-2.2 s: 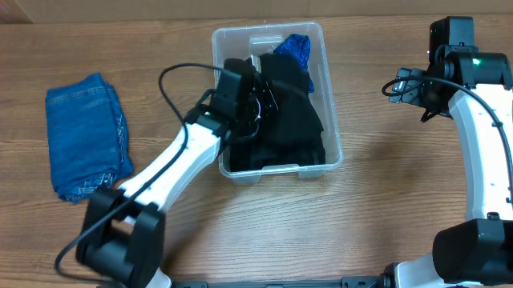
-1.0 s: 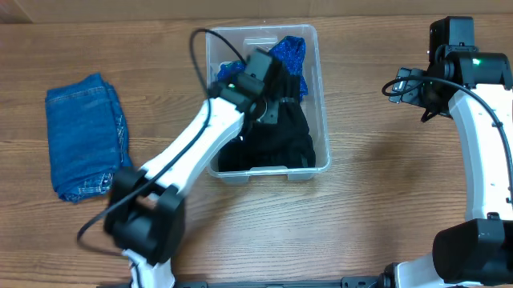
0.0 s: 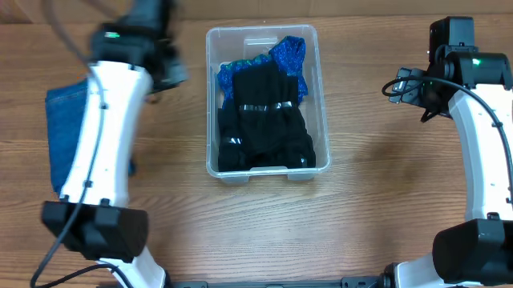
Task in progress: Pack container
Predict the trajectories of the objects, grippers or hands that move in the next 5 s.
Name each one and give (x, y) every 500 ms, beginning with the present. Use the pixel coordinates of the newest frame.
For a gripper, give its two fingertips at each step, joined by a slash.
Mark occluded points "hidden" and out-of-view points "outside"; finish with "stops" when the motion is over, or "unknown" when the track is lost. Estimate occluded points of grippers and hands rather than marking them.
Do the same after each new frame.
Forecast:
folded blue jeans: (87, 137) (87, 137) (87, 137) (88, 136) (157, 102) (155, 105) (153, 105) (155, 106) (162, 109) (169, 113) (175, 116)
robot's left gripper: (153, 84)/(162, 81) (51, 159)/(88, 133) (35, 158)/(35, 158) (85, 124)/(85, 124) (174, 89)/(174, 89) (161, 107)/(161, 107) (104, 94)/(104, 93) (104, 98)/(104, 98) (144, 151)/(144, 151) (123, 111)/(150, 95) (134, 116)/(163, 99)

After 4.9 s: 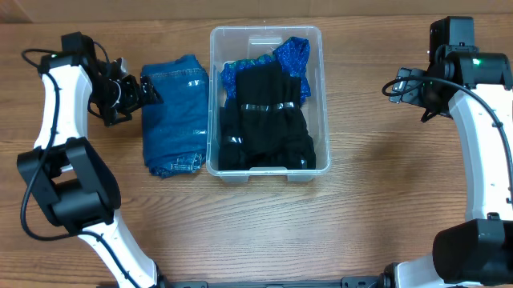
folded blue jeans: (175, 116) (175, 116) (175, 116) (175, 116) (178, 116) (181, 116) (182, 115) (182, 114) (181, 100) (204, 70) (273, 57)
clear plastic bin: (269, 102) (269, 102) (269, 102) (269, 102) (270, 102) (271, 102) (277, 103) (283, 104) stops
black taped garment: (267, 119) (267, 119) (267, 119) (267, 119) (268, 119) (269, 119) (275, 120) (280, 121) stops
sparkly blue cloth: (269, 72) (269, 72) (269, 72) (269, 72) (269, 72) (270, 72) (275, 73) (280, 73) stops
robot's left gripper: (132, 116)/(162, 99) (139, 120)/(166, 106) (147, 119)/(171, 106) (151, 115)/(174, 104) (157, 112)/(173, 103) (165, 111)/(181, 102) (180, 112)/(185, 109) (177, 117)/(178, 116) (167, 85)/(169, 83) (167, 42)/(169, 41) (280, 24)/(283, 23)

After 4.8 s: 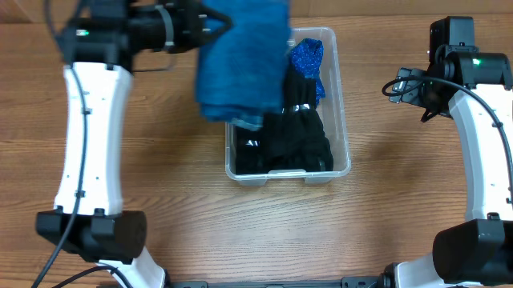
folded blue jeans: (244, 53) (317, 62) (305, 78) (293, 90) (289, 94) (288, 95) stops
robot's left gripper: (231, 21)/(233, 20) (301, 45)/(303, 43) (281, 71)/(284, 69) (269, 76)/(276, 74) (238, 85)/(272, 82) (289, 72)/(289, 72) (298, 123)/(298, 123) (298, 107)/(299, 107) (278, 50)/(290, 52) (271, 48)/(293, 51) (123, 6)/outside

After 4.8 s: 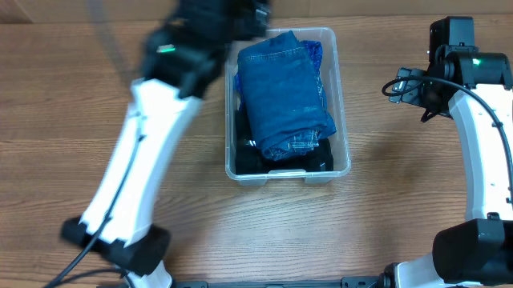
robot's left gripper: (195, 0)/outside (95, 14)/(147, 0) (94, 14)/(146, 0) (94, 14)/(146, 1) (93, 15)/(145, 1) (94, 15)/(145, 1) (93, 15)/(145, 1) (94, 15)/(145, 1) (1, 50)/(77, 21) (31, 230)/(97, 211) (109, 162)/(152, 152)
robot's right gripper: (401, 97)/(446, 108) (401, 97)/(446, 108) (433, 89)/(495, 101) (421, 155)/(473, 156) (382, 148)/(421, 151) (384, 155)/(422, 161) (377, 159)/(414, 164) stops

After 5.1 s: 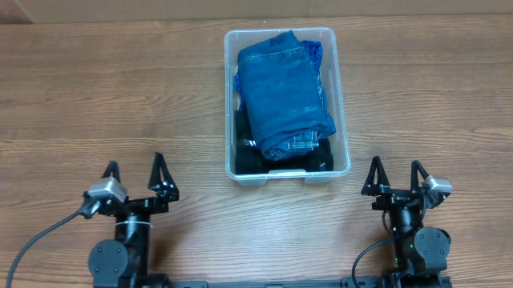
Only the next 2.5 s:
robot's left gripper: (116, 161)/(158, 153) (131, 166)/(174, 163) (136, 170)/(179, 168) stops

